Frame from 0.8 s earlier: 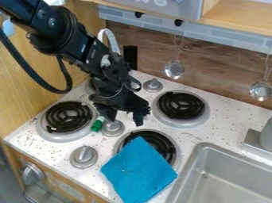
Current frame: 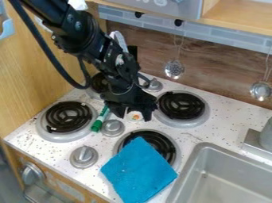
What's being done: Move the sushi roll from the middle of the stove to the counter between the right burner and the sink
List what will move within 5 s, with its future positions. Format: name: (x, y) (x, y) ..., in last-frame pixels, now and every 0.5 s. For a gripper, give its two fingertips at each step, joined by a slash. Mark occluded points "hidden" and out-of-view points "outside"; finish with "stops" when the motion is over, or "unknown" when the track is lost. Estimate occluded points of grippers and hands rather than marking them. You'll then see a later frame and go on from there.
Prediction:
sushi roll: (135, 112) (135, 112) (135, 112) (135, 112) (135, 112) (136, 111) (137, 107) (153, 104) (170, 106) (184, 108) (191, 111)
black robot gripper: (121, 118)/(147, 121) (123, 110)/(149, 112) (123, 110)/(148, 111) (122, 112)/(146, 113) (124, 116)/(147, 117) (127, 116)/(146, 117) (128, 112)/(147, 113) (144, 109)/(163, 110) (160, 110)/(180, 112) (174, 113)/(194, 114) (181, 115)/(200, 117)

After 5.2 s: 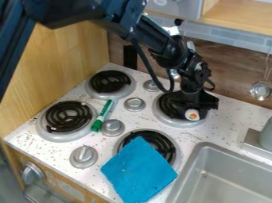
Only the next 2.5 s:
sushi roll: (193, 112) (199, 113) (204, 122) (206, 129) stops
black robot gripper: (183, 117)/(202, 119) (189, 118)/(208, 120) (195, 126)/(215, 131) (195, 131)/(218, 137) (192, 128)/(216, 134) (180, 121)/(206, 126)

